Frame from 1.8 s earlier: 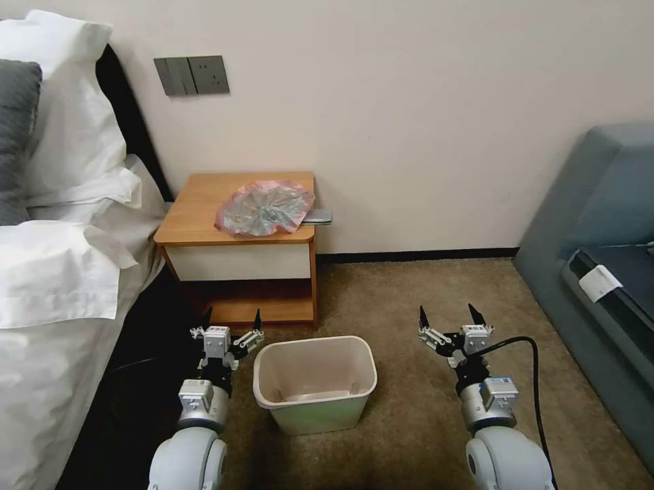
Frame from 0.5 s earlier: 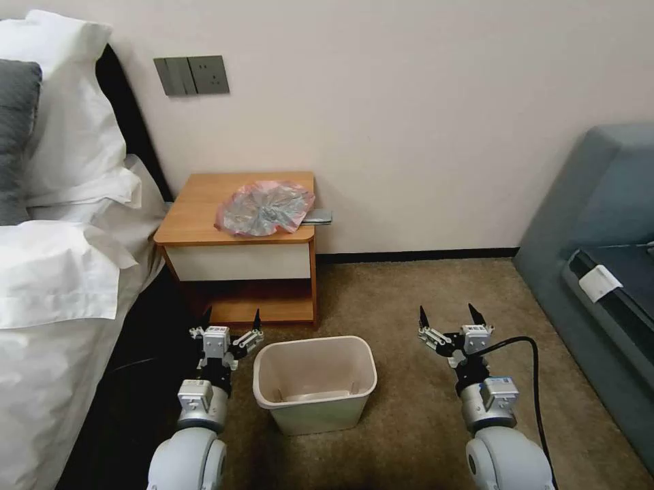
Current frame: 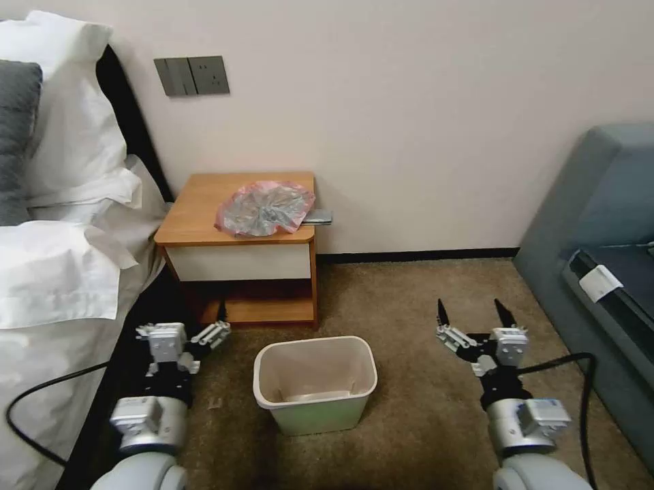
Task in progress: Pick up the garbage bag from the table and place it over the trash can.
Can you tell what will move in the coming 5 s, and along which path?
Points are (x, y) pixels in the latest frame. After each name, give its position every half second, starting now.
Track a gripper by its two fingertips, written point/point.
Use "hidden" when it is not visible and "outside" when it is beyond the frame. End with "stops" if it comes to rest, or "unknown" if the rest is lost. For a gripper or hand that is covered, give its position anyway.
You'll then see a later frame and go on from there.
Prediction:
robot's left gripper: (160, 298)/(219, 295) (140, 303)/(205, 299) (143, 304)/(206, 301) (148, 303)/(210, 301) (149, 302)/(210, 299) (148, 303)/(210, 300) (146, 303)/(208, 300) (143, 302)/(206, 298) stops
robot's right gripper: (500, 301)/(444, 301) (529, 303)/(464, 300) (514, 305)/(456, 298) (483, 292)/(438, 283) (450, 275)/(409, 266) (428, 272)/(392, 260) (388, 253)/(367, 229) (337, 232)/(328, 204) (329, 228)/(319, 199) (327, 223)/(320, 204) (322, 220)/(320, 216)

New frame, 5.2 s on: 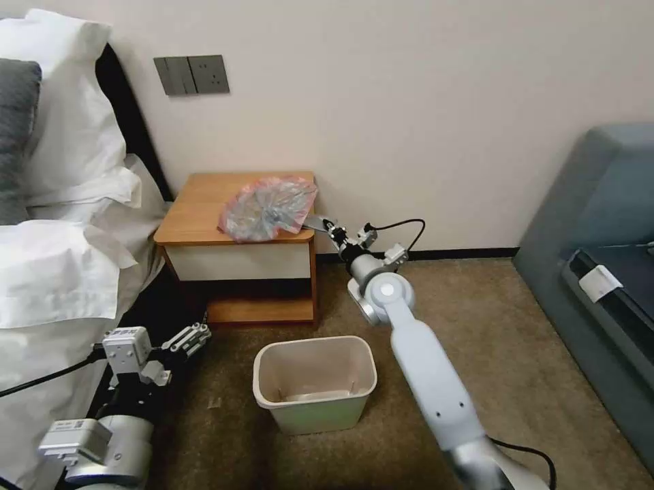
gray garbage bag with pink rim: (271, 209) (262, 261) (271, 318) (277, 364) (272, 369) (267, 373) (270, 372) (275, 369) stops
robot's left gripper: (141, 300)/(204, 295) (146, 298)/(209, 295) (148, 295)/(211, 293) (147, 292)/(211, 290) (147, 292)/(211, 290) (147, 289)/(212, 288) (156, 291)/(219, 293) (200, 310)/(257, 321) (244, 339)/(294, 348) (229, 366)/(277, 365) (229, 368)/(275, 363)
robot's right gripper: (325, 222)/(325, 222) (322, 254)/(322, 254) (323, 321)/(323, 321) (330, 339)/(330, 339) (319, 351)/(318, 351) (338, 348)/(327, 343) (366, 345)/(336, 332) (373, 343)/(339, 328) (386, 340)/(352, 324) (384, 344)/(350, 327) (388, 346)/(354, 330)

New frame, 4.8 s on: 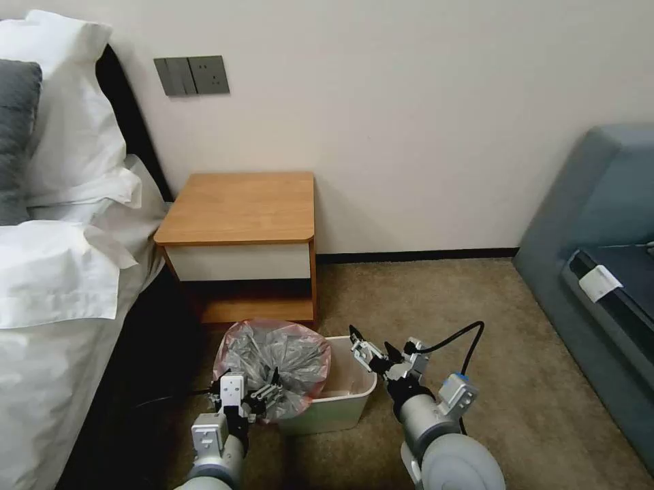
gray garbage bag with pink rim: (274, 369) (276, 369) (282, 370) (290, 371) (290, 369) (288, 367) (286, 358) (285, 338) (283, 335) stops
pale plastic trash can: (315, 384) (315, 384) (315, 384) (318, 384) (319, 383) (320, 382) (320, 367) (323, 344) stops
robot's left gripper: (231, 370)/(277, 367) (229, 365)/(274, 360) (241, 365)/(280, 361) (258, 367)/(288, 364) (257, 368)/(286, 364) (264, 364)/(270, 363) (264, 354)/(268, 353) (261, 321)/(265, 321) (261, 318)/(265, 318) (259, 314)/(264, 314) (257, 313)/(262, 314)
robot's right gripper: (386, 345)/(352, 328) (388, 347)/(354, 331) (389, 351)/(355, 335) (392, 353)/(357, 336) (390, 354)/(355, 338) (390, 355)/(355, 339) (387, 353)/(349, 341) (362, 333)/(320, 328) (349, 325)/(308, 322) (330, 320)/(296, 317) (311, 314)/(300, 313)

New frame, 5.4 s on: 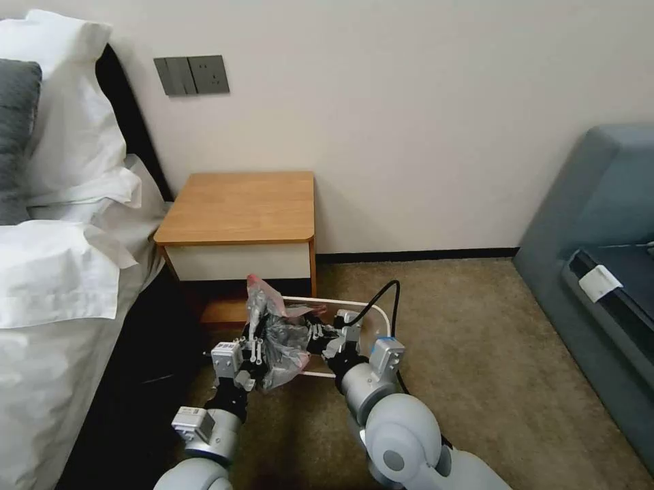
gray garbage bag with pink rim: (282, 332) (283, 329) (283, 327) (281, 326) (279, 324) (277, 324) (275, 324) (279, 320) (285, 311) (285, 309) (290, 307)
pale plastic trash can: (323, 338) (312, 333) (302, 328) (301, 326) (299, 324) (298, 323) (298, 323) (299, 324) (300, 324) stops
robot's left gripper: (258, 315)/(263, 315) (246, 315)/(251, 315) (239, 314)/(244, 313) (240, 311)/(244, 310) (241, 303)/(246, 303) (239, 299)/(244, 299) (239, 300)/(244, 300) (240, 303)/(245, 303) (240, 305)/(245, 305) (241, 302)/(246, 301) (243, 300)/(247, 300)
robot's right gripper: (306, 314)/(306, 314) (326, 310)/(326, 310) (359, 294)/(359, 294) (356, 285)/(353, 286) (335, 296)/(309, 312) (329, 299)/(300, 316) (312, 304)/(307, 307) (311, 277)/(310, 277) (333, 247)/(333, 247) (331, 247)/(331, 248) (345, 255)/(345, 255)

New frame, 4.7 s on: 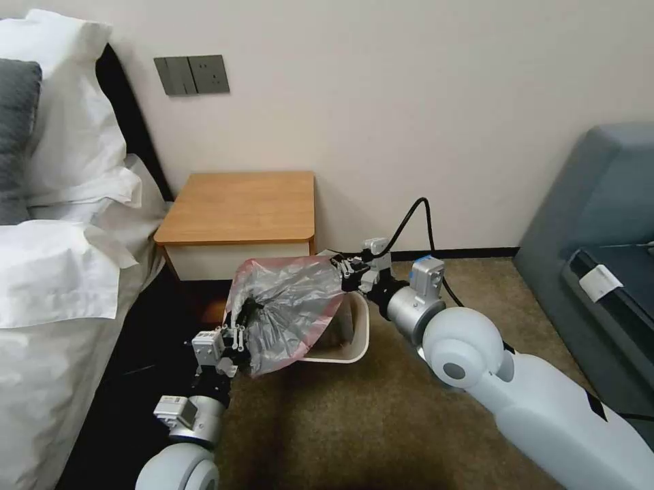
gray garbage bag with pink rim: (284, 310) (294, 304) (293, 309) (291, 306) (292, 299) (297, 300) (297, 296) (297, 293) (295, 293) (294, 298) (290, 310)
pale plastic trash can: (299, 323) (305, 317) (300, 310) (298, 307) (294, 304) (298, 303) (297, 300) (296, 298) (294, 298) (293, 297) (288, 300)
robot's left gripper: (240, 302)/(245, 302) (244, 295)/(248, 295) (239, 291)/(243, 291) (237, 292)/(241, 291) (233, 293)/(237, 292) (239, 289)/(243, 288) (237, 283)/(241, 282) (236, 281)/(240, 281) (234, 283)/(238, 282) (230, 286)/(234, 285) (227, 286)/(231, 285)
robot's right gripper: (328, 251)/(328, 252) (353, 260)/(353, 260) (363, 275)/(363, 275) (377, 276)/(369, 275) (389, 276)/(361, 268) (347, 328)/(320, 295) (337, 322)/(306, 293) (326, 302)/(309, 289) (316, 293)/(316, 293) (318, 311)/(318, 311) (327, 349)/(327, 349)

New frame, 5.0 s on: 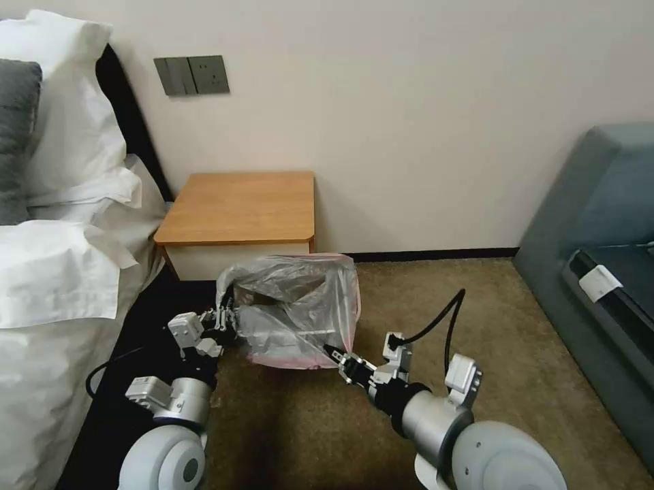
robot's left gripper: (227, 286)/(231, 285) (225, 286)/(229, 285) (226, 289)/(230, 288) (226, 292)/(230, 291) (225, 296)/(229, 295) (216, 294)/(220, 294) (222, 294)/(226, 294) (229, 296)/(233, 295) stops
robot's right gripper: (327, 349)/(327, 349) (355, 340)/(354, 340) (367, 320)/(361, 318) (376, 305)/(363, 301) (385, 286)/(365, 280) (401, 278)/(359, 286) (388, 274)/(348, 286) (375, 263)/(359, 267) (367, 266)/(366, 266) (362, 268)/(362, 268) (372, 277)/(364, 278)

